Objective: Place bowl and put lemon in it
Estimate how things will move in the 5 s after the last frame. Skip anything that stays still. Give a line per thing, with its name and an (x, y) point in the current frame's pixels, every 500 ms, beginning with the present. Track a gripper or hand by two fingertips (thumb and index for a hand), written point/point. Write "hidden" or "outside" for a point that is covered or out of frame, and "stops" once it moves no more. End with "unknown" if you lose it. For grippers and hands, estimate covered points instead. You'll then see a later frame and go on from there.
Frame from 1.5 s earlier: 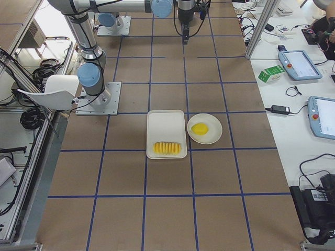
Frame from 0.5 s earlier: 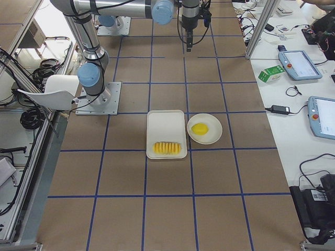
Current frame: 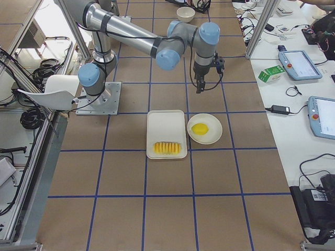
yellow lemon: (199, 129) (199, 129) (199, 129) (199, 126) (198, 118) (194, 96) (190, 76) (188, 58) (188, 54) stops
robot's left gripper: outside outside outside outside outside outside outside outside outside outside outside/(189, 3)
robot's right gripper: (197, 79)/(198, 92) (201, 110)/(204, 124) (200, 123)/(204, 135) (199, 125)/(202, 134) (200, 116)/(202, 125) (196, 92)/(198, 101) (195, 72)/(195, 80) (192, 55)/(192, 62) (192, 52)/(191, 59) stops

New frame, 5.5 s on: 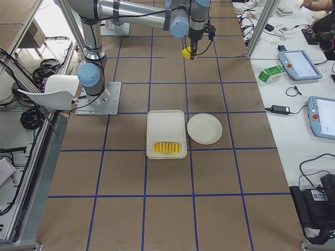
person's hand: (305, 6)/(303, 4) (308, 17)/(306, 16) (311, 27)/(308, 27) stops
robot's left gripper: (186, 2)/(188, 7) (185, 7)/(188, 11) (186, 11)/(186, 12) (189, 11)/(189, 11) (193, 16)/(193, 16) (193, 31)/(193, 31) (185, 43)/(185, 43) (182, 44)/(183, 46) (187, 32)/(189, 38) (192, 8)/(194, 15) outside
robot's right gripper: (192, 53)/(192, 59) (192, 53)/(192, 59) (192, 52)/(192, 59) (192, 52)/(192, 59) (192, 53)/(192, 59) (192, 53)/(192, 59) (192, 53)/(192, 59) (192, 53)/(192, 59) (193, 52)/(192, 58) (193, 45)/(193, 51) (189, 42)/(189, 48)

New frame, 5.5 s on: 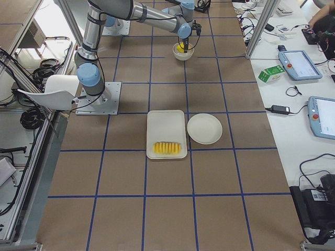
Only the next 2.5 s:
robot's right gripper: (185, 47)/(185, 52) (184, 49)/(185, 55) (186, 39)/(186, 48) (181, 32)/(181, 41) stops

